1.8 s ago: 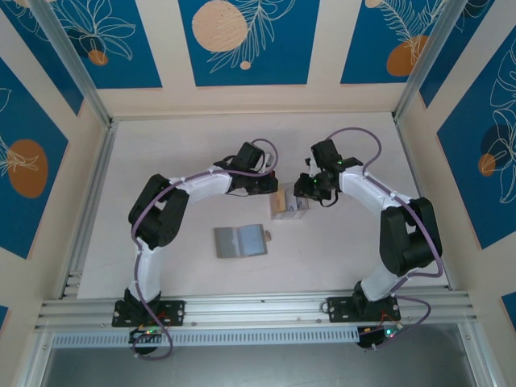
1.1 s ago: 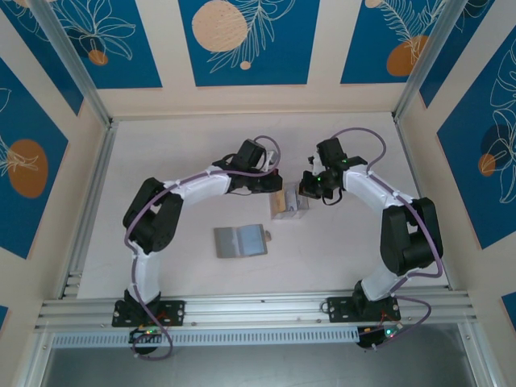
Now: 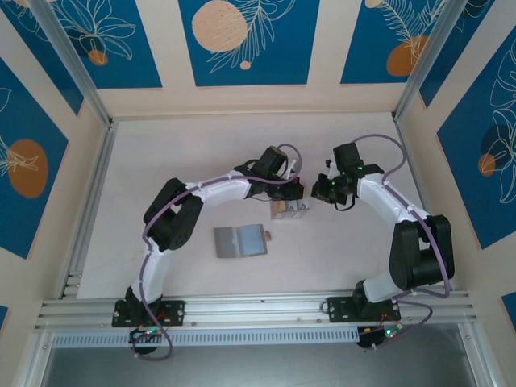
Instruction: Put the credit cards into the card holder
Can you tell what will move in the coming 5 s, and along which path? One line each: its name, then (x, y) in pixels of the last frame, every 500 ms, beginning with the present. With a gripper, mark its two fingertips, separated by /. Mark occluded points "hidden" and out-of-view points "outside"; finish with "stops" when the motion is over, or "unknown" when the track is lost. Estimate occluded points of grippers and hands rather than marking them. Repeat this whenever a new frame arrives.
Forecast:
yellow credit card: (318, 194) (319, 197) (320, 198) (318, 199) (320, 198) (324, 194) (325, 200) stops
robot's left gripper: (304, 197)/(304, 197) (305, 197)/(305, 197) (305, 199)/(305, 199) (307, 199)/(307, 199) (309, 198)/(309, 198) (312, 196)/(312, 196) stops

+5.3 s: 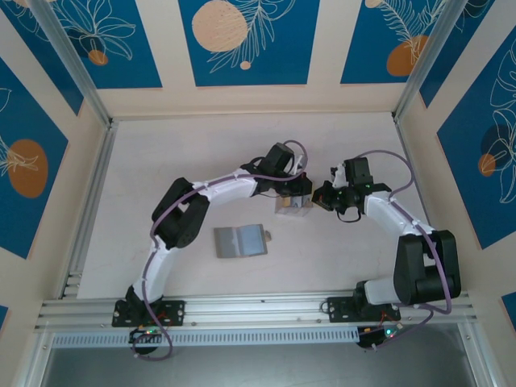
yellow credit card: (321, 201) (317, 199) (312, 199) hidden hidden hidden (253, 241) (253, 241) (253, 239) (254, 237) (254, 235)
robot's left gripper: (312, 191)/(313, 191) (298, 184)/(300, 183) (276, 191)/(278, 191) (239, 215)/(242, 215) (229, 235)/(231, 235) (237, 241)/(239, 241) (241, 239)/(244, 239) (242, 240)/(244, 240) (242, 239)/(244, 239) (243, 238)/(244, 238) (223, 236)/(226, 236)
robot's right gripper: (312, 199)/(312, 200) (311, 196)/(311, 196) (309, 196)/(310, 196) (277, 213)/(277, 213) (253, 245)/(253, 244) (253, 244)/(253, 244) (253, 248)/(253, 248) (250, 248)/(256, 248) (251, 244)/(255, 244) (252, 240)/(252, 240) (248, 237)/(249, 237)

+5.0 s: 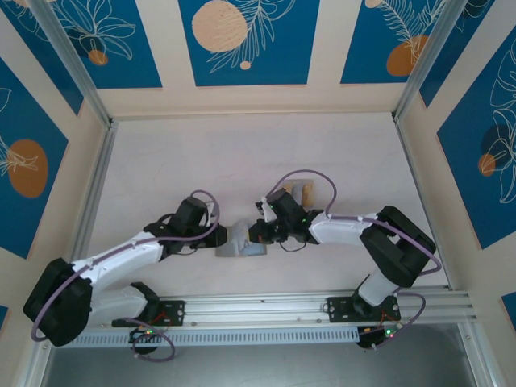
yellow credit card: (254, 235) (252, 234) (253, 234) (254, 235) (254, 237) (254, 239) (254, 241) (255, 244) (256, 248) stops
robot's left gripper: (223, 236)/(226, 235) (221, 248)/(223, 248) stops
robot's right gripper: (248, 237)/(249, 237) (245, 233)/(246, 233) (247, 233)/(248, 233) (247, 234)/(247, 234) (246, 236)/(246, 236) (245, 238)/(246, 238) (244, 242)/(245, 242) (246, 247)/(247, 247) stops

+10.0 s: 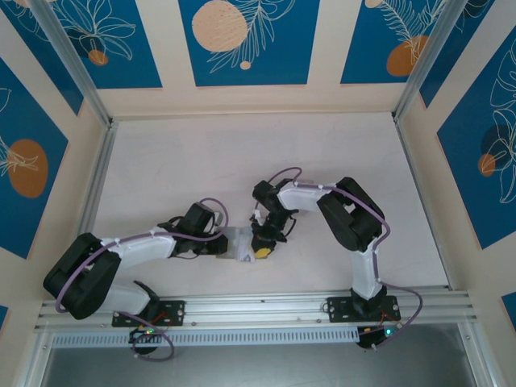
yellow credit card: (262, 251) (264, 246) (265, 241) (264, 239) (262, 238) (262, 236) stops
robot's left gripper: (224, 248)/(227, 247) (224, 247)/(227, 247) (231, 238)/(234, 238) (242, 242)/(245, 242) stops
robot's right gripper: (256, 256)/(257, 256) (254, 250)/(254, 250) (255, 244)/(260, 245) (253, 243)/(263, 244) (251, 241)/(259, 242) (253, 240)/(262, 240) (256, 237)/(264, 237) stops

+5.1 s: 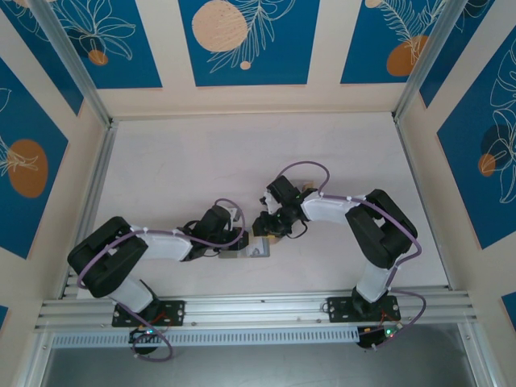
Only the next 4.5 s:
yellow credit card: (264, 232) (262, 234) (261, 235) (266, 228) (270, 228) (272, 231) (276, 231) stops
grey card holder with clear sleeves: (244, 242) (244, 242) (244, 242) (257, 235) (258, 235) (256, 237) (258, 237) stops
robot's left gripper: (246, 241)/(248, 241) (246, 241)/(248, 241) (246, 240)/(249, 240) (234, 244)/(240, 244) (218, 240)/(226, 240) (237, 231)/(241, 232) (255, 236)/(257, 237) (259, 235)/(264, 236) stops
robot's right gripper: (255, 235)/(263, 236) (254, 238)/(260, 238) (256, 239)/(256, 238) (258, 231)/(259, 231) (257, 226)/(257, 226) (262, 234)/(263, 234) (267, 232)/(275, 233) (270, 232)/(278, 233) (271, 230)/(277, 231) (272, 231)/(272, 231)

